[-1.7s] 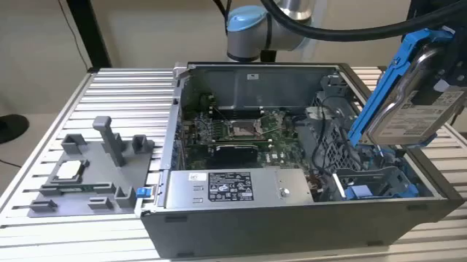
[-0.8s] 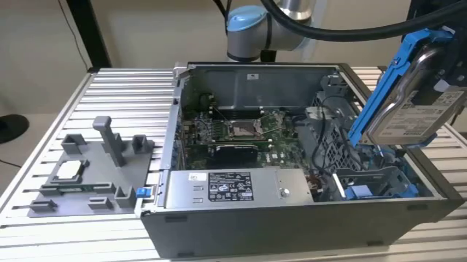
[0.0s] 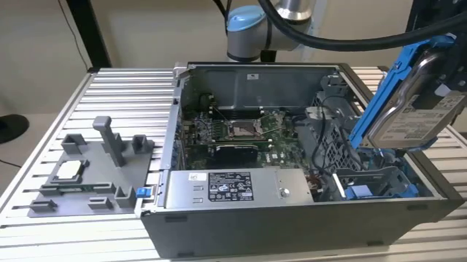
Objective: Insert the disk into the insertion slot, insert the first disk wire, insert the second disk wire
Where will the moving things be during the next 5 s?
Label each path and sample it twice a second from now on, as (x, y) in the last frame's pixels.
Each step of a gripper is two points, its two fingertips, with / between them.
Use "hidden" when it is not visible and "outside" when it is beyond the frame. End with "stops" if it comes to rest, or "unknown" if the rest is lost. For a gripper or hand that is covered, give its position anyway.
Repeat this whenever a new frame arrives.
hard disk in blue caddy: (420, 98) (420, 103) (420, 108) (420, 113) (418, 118) (417, 122) (415, 127) (414, 130) (412, 132) (411, 134) (409, 136)
gripper: (411, 98)/(411, 98) (412, 105)/(412, 105) (412, 109)/(412, 109) (411, 113)/(411, 113) (409, 117)/(409, 117) (408, 121)/(408, 121) (407, 126)/(407, 126) (404, 132)/(404, 132) stops

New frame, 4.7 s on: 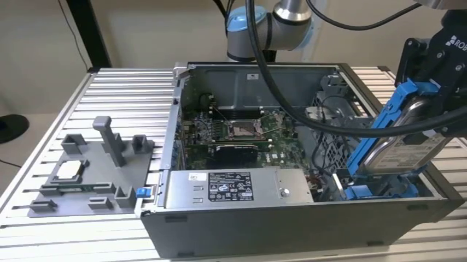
hard disk in blue caddy: (410, 135) (408, 137) (405, 139) (403, 141) (401, 143) (399, 144) (397, 146) (395, 148) (393, 151) stops
gripper: (403, 134)/(403, 134) (402, 134)/(402, 134) (399, 138)/(399, 138) (396, 140)/(396, 140) (394, 142)/(394, 142) (390, 143)/(390, 143) (389, 144)/(389, 144) (388, 146)/(388, 146) (385, 149)/(385, 149) stops

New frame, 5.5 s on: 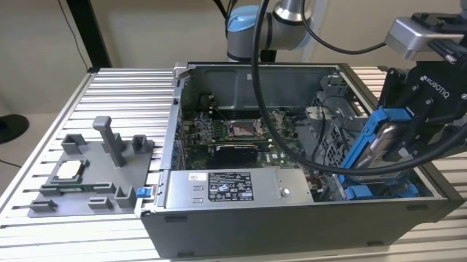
hard disk in blue caddy: (391, 153) (384, 163) (376, 174) (369, 184) (358, 196) stops
gripper: (383, 150)/(383, 150) (381, 154)/(381, 154) (379, 157)/(379, 157) (379, 157)/(379, 157) (370, 130)/(401, 176) (372, 128)/(403, 174) (373, 125)/(405, 171) (377, 119)/(410, 165) (376, 117)/(409, 163) (374, 114)/(405, 158) (370, 110)/(401, 152)

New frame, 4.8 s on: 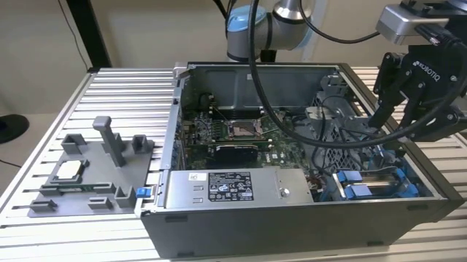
gripper: (372, 111)/(402, 154) (368, 107)/(398, 148) (366, 103)/(394, 142) (366, 102)/(394, 141) (367, 101)/(395, 139) (368, 102)/(397, 140) (371, 102)/(400, 141) (374, 107)/(405, 147) (369, 110)/(399, 151) stops

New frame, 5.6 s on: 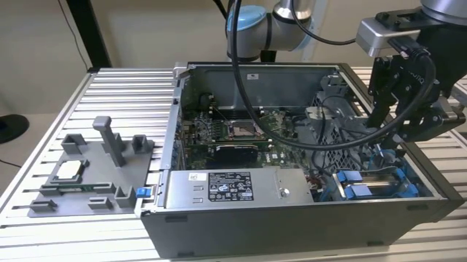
gripper: (369, 111)/(398, 152) (368, 112)/(397, 153) (377, 138)/(377, 138) (376, 138)/(376, 138) (375, 138)/(375, 138) (375, 138)/(375, 138) (376, 138)/(376, 138) (381, 140)/(381, 140) (387, 144)/(387, 144) (392, 148)/(392, 148) (395, 153)/(395, 153)

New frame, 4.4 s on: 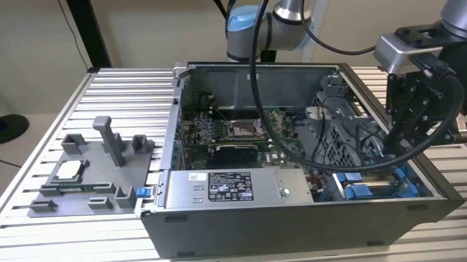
gripper: (391, 147)/(391, 147) (395, 152)/(395, 152) (398, 157)/(398, 157) (399, 159)/(399, 159) (399, 159)/(399, 159) (399, 159)/(399, 159) (400, 162)/(400, 162) (399, 165)/(399, 165) (397, 166)/(397, 166) (393, 165)/(393, 165) (391, 161)/(391, 161)

